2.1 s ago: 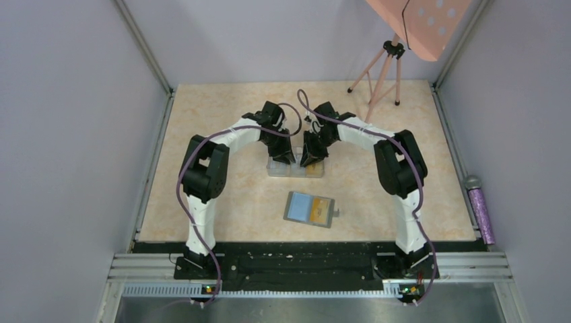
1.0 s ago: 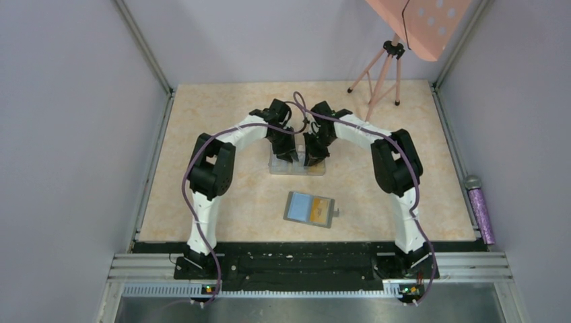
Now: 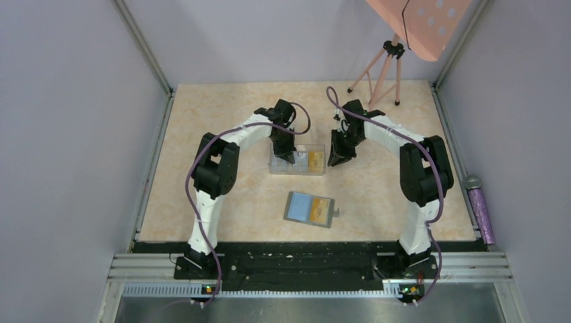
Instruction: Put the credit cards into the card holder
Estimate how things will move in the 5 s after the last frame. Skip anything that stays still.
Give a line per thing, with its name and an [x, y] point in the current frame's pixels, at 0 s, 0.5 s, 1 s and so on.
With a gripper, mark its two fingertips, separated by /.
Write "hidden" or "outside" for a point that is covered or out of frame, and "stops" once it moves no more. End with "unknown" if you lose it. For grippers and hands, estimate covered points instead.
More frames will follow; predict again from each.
robot's right gripper: [329, 165]/[332, 165] [328, 165]/[329, 165] [328, 166]/[330, 166] [328, 167]/[330, 167] [328, 165]/[331, 165] [305, 143]/[314, 143] [298, 159]/[307, 160] stops

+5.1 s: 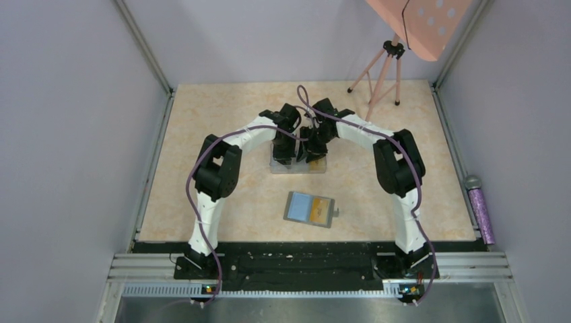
clear plastic card tray: [299, 159] [299, 159] [299, 159] [300, 158] [301, 158] [303, 158] [308, 158] [311, 158] [313, 158] stops
silver credit card: [301, 160] [301, 159] [301, 158] [305, 158] [309, 158] [312, 158] [318, 157] [321, 157] stops
robot's left gripper: [290, 168]/[290, 168] [289, 168]/[289, 168] [290, 159]/[297, 158] [289, 156]/[296, 154] [299, 161]/[299, 161] [297, 162]/[297, 162] [308, 160]/[308, 160] [311, 161]/[311, 161] stops
robot's right gripper: [299, 161]/[307, 162] [301, 164]/[301, 164] [305, 159]/[305, 159] [312, 154]/[312, 154] [314, 155]/[324, 156] [314, 154]/[325, 155] [315, 156]/[328, 157] [318, 158]/[331, 158] [319, 158]/[332, 157] [322, 157]/[336, 156] [325, 157]/[335, 157]

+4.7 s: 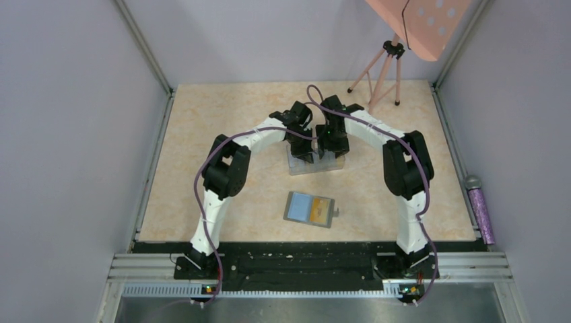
robot's right gripper: [322, 157]/[336, 156] [325, 157]/[334, 157] [328, 154]/[329, 154] [324, 152]/[333, 153] [323, 153]/[333, 154] [323, 158]/[333, 159] [322, 157]/[326, 158] [320, 155]/[325, 156] [321, 156]/[330, 157] [321, 160]/[325, 161] [317, 158]/[326, 160]

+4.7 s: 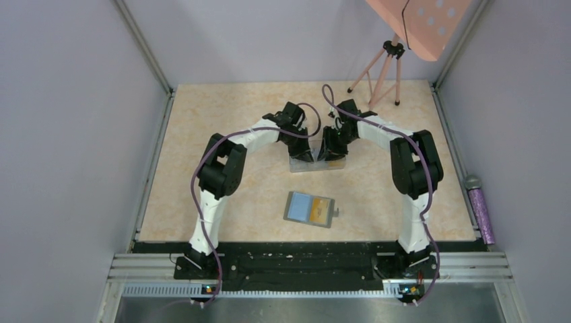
robot's left gripper: [312, 161]/[312, 161] [308, 162]/[308, 162] [310, 164]/[310, 164] [310, 164]/[310, 164] [308, 163]/[311, 162] [308, 156]/[308, 156] [308, 162]/[308, 162] [307, 162]/[307, 162] [307, 161]/[307, 161] [306, 161]/[306, 161] [298, 150]/[305, 150]
robot's right gripper: [319, 159]/[326, 161] [317, 155]/[326, 157] [319, 155]/[324, 156] [320, 154]/[320, 154] [325, 149]/[325, 149] [324, 145]/[332, 147] [322, 151]/[329, 153] [317, 155]/[324, 157] [314, 155]/[320, 156] [317, 156]/[317, 156] [316, 150]/[316, 150]

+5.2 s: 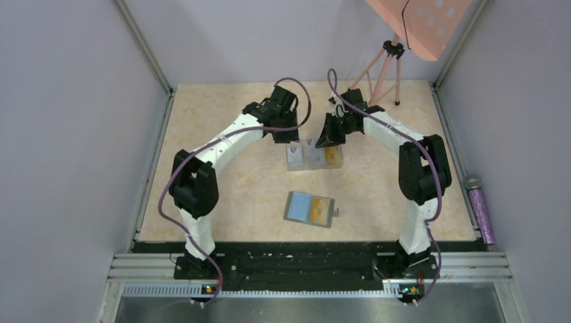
silver credit card: [313, 149] [315, 149] [316, 148] [314, 135] [312, 128] [311, 135] [311, 140] [312, 141] [314, 144] [316, 150] [323, 173]
robot's left gripper: [289, 142]/[298, 141] [288, 156]/[296, 154] [299, 150]/[302, 149] [293, 140]/[299, 136] [302, 137]/[307, 132] [305, 138]/[308, 135] [305, 137]/[305, 137] [308, 136]/[308, 136] [308, 142]/[308, 142] [308, 144]/[308, 144] [288, 188]/[293, 185]
robot's right gripper: [316, 147]/[316, 147] [319, 148]/[319, 148] [320, 148]/[320, 148] [319, 133]/[319, 133] [318, 128]/[318, 128] [317, 137]/[317, 137] [319, 141]/[319, 141] [316, 143]/[317, 145] [315, 139]/[316, 141] [317, 145]/[317, 145] [325, 174]/[325, 174]

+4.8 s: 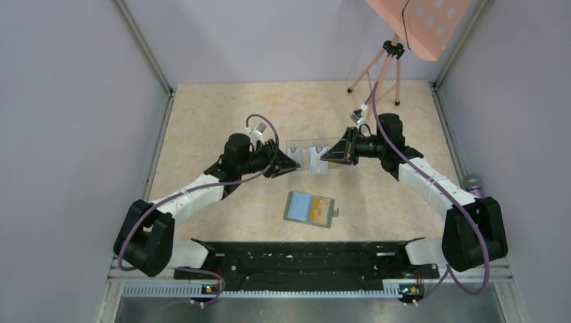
silver credit card: [319, 160] [331, 201] [333, 203] [333, 204] [331, 204] [329, 204] [327, 204] [325, 202] [322, 207] [323, 211] [329, 210]
open grey card holder: [310, 209] [311, 209] [319, 208] [324, 207] [325, 206] [325, 206] [325, 206] [325, 206] [325, 206] [326, 206] [331, 204]
robot's left gripper: [296, 168]/[300, 165] [284, 216]/[290, 212] [300, 221]/[305, 218] stops
robot's right gripper: [321, 157]/[321, 158] [332, 198]/[332, 198] [336, 203]/[336, 203] [333, 200]/[333, 200] [332, 203]/[332, 203] [331, 201]/[331, 201] [328, 202]/[328, 202] [326, 199]/[326, 199] [322, 204]/[322, 204] [323, 206]/[328, 206] [322, 202]/[333, 204]

